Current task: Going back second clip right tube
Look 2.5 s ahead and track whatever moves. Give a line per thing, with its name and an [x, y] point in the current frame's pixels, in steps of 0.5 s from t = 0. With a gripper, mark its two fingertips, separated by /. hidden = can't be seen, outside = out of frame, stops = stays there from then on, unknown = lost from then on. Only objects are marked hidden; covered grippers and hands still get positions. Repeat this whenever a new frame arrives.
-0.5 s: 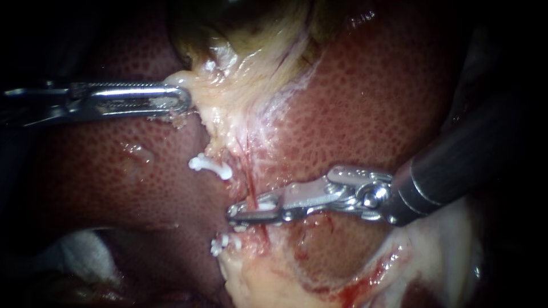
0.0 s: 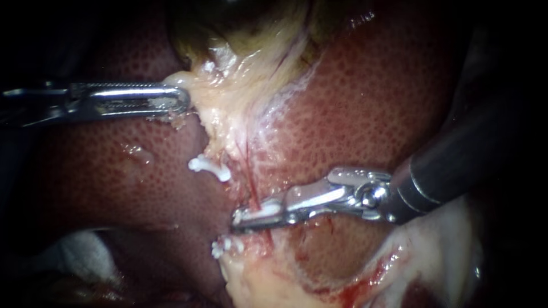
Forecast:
white surgical clip: [258, 211] [255, 205] [254, 207] [260, 207] [266, 207] [272, 207]
green gallbladder with pale neck: [243, 52] [243, 52] [243, 53] [248, 54] [252, 54] [257, 55]
left gripper: [188, 94]/[189, 104] [188, 95]/[189, 105] [188, 96]/[189, 106] [205, 104]/[207, 115] [223, 113]/[225, 123] [241, 121]/[243, 132]
right gripper: [235, 214]/[232, 228] [261, 186]/[247, 222] [294, 175]/[295, 214] [307, 169]/[309, 210] [320, 162]/[323, 206] [333, 155]/[337, 203]

